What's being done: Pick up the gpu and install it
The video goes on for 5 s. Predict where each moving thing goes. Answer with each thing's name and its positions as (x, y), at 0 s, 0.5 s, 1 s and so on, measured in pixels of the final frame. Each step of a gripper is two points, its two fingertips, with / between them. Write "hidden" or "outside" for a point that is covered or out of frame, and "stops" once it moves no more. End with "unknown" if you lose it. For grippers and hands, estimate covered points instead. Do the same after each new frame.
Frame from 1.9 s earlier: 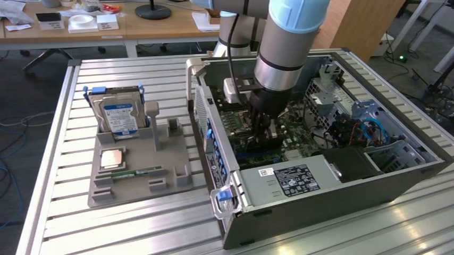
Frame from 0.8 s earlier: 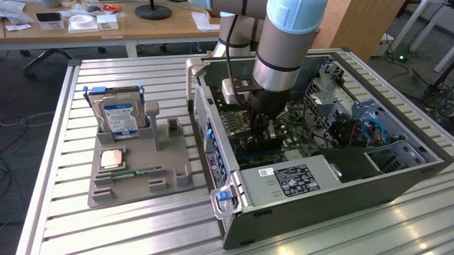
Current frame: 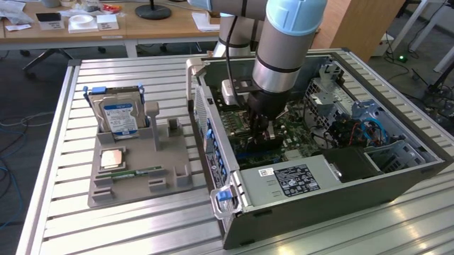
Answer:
gripper: (252, 140)/(254, 146) (252, 141)/(254, 147) (252, 141)/(254, 147) (252, 140)/(255, 148) (251, 138)/(255, 149) (252, 136)/(256, 147) (252, 134)/(256, 145) (253, 131)/(257, 141) (255, 126)/(259, 136) (256, 120)/(261, 131) (257, 117)/(262, 127)

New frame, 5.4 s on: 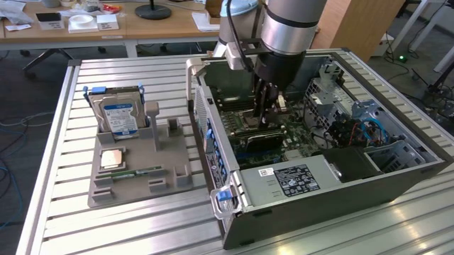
gripper: (257, 117)/(262, 127) (260, 116)/(264, 127) (262, 116)/(267, 126) (262, 114)/(267, 124) (262, 111)/(267, 122) (262, 111)/(267, 121) (263, 111)/(267, 121) (263, 111)/(267, 121) (263, 114)/(266, 119) stops

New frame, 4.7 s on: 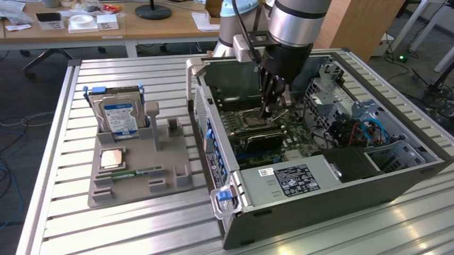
gripper: (265, 116)/(265, 116) (265, 116)/(265, 116) (264, 119)/(264, 119) (263, 122)/(263, 122) (262, 124)/(262, 125) (262, 125)/(262, 125) (261, 127)/(261, 127) (260, 129)/(260, 130) stops

